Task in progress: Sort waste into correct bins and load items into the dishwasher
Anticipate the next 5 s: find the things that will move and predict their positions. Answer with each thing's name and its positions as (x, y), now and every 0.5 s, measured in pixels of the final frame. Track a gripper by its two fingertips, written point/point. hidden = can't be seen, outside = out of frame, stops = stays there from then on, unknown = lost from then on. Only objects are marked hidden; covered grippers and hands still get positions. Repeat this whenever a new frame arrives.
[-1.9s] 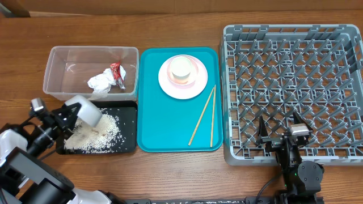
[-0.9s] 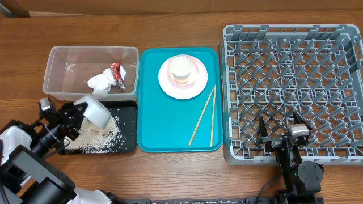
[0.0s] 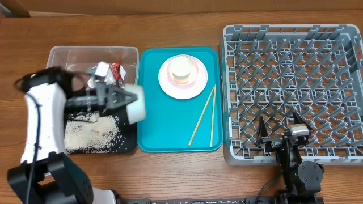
small white bowl: (134, 104) (148, 109) (155, 112) (158, 114) (160, 116) stops
robot's left gripper: (138, 96)/(138, 96) (176, 113)/(176, 113) (170, 109)/(170, 109) (173, 113)/(173, 113) (175, 117)/(178, 117) (172, 108)/(183, 108) (106, 74)/(136, 62) (88, 79)/(117, 64) stops
robot's right gripper: (261, 116)/(292, 111) (261, 116)/(292, 111) (261, 116)/(292, 111) (261, 116)/(292, 111) (261, 116)/(292, 111) (261, 116)/(292, 111) (261, 116)/(292, 111) (261, 116)/(292, 111) (261, 116)/(292, 111) (261, 116)/(293, 111) (240, 130)/(265, 113)

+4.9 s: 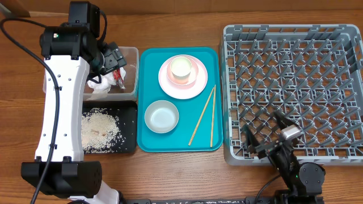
robot's right gripper: (245, 125)/(272, 111) (232, 149)/(250, 121) (241, 139)/(258, 120) (250, 117)/(271, 113) (228, 110)/(228, 110) (201, 119)/(201, 119) (197, 126)/(197, 126) (197, 123)/(197, 123) (198, 123)/(200, 124) (196, 119)/(200, 120) (197, 118)/(202, 120)

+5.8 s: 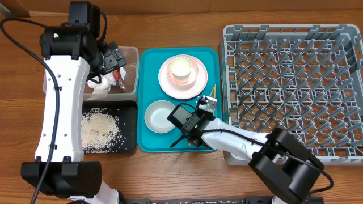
wooden chopstick: (201, 116) (201, 116) (201, 116) (200, 116) (199, 117) (200, 118) (207, 118) (210, 109) (234, 100) (253, 93) (252, 96)
wooden chopstick: (213, 116) (213, 116) (213, 116) (213, 116) (213, 116) (214, 116) (213, 117) (203, 118) stops
robot's right gripper: (197, 120)/(203, 121) (198, 118)/(203, 120) (199, 119)/(202, 120) (200, 120)/(200, 120) (197, 121)/(200, 122) (197, 122)/(198, 122) (206, 120)/(207, 120) (208, 112)/(208, 112) (242, 97)/(242, 97) (254, 96)/(254, 96) (251, 99)/(251, 99)

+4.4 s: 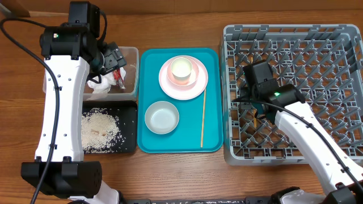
wooden chopstick: (254, 92) (252, 96) (252, 97) (251, 97) (248, 98) (244, 103) stops
robot's right gripper: (253, 96)/(253, 96) (251, 99)/(251, 98) (251, 99)/(251, 99) (250, 98)/(250, 98) (247, 100)/(250, 99) (250, 96)/(253, 95) (209, 96)/(218, 96) (197, 119)/(207, 119) (194, 121)/(215, 122) (191, 121)/(204, 121) (197, 123)/(209, 124)

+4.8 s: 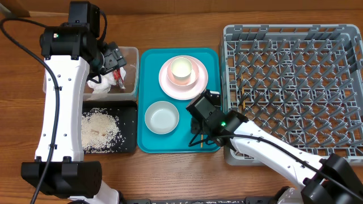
wooden chopstick: (203, 118) (203, 118) (203, 118) (203, 118) (204, 118) (205, 118) (206, 119) (212, 114) (225, 104) (249, 91) (255, 91)
robot's right gripper: (195, 122)/(207, 122) (197, 122)/(209, 123) (196, 121)/(208, 122) (196, 123)/(207, 123) (202, 120)/(207, 120) (204, 120)/(206, 120) (208, 123)/(208, 123) (209, 116)/(209, 116) (227, 108)/(227, 108) (252, 93)/(252, 93) (255, 94)/(255, 94)

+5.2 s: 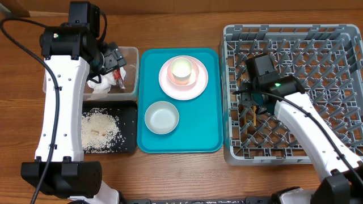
small white bowl: (162, 117) (162, 117) (162, 117) (162, 117) (162, 117) (162, 117) (162, 117) (162, 117) (173, 119) (183, 120) (191, 121)
wooden chopstick: (254, 93) (248, 106) (246, 111) stops
robot's right gripper: (254, 94)/(254, 94) (254, 94)/(260, 94) (253, 95)/(261, 94) (210, 98)/(216, 98) (160, 129)/(166, 124) (143, 136)/(152, 129) (146, 137)/(156, 128) (156, 139)/(166, 130) (173, 138)/(183, 130) (180, 138)/(190, 133) (175, 134)/(185, 130)

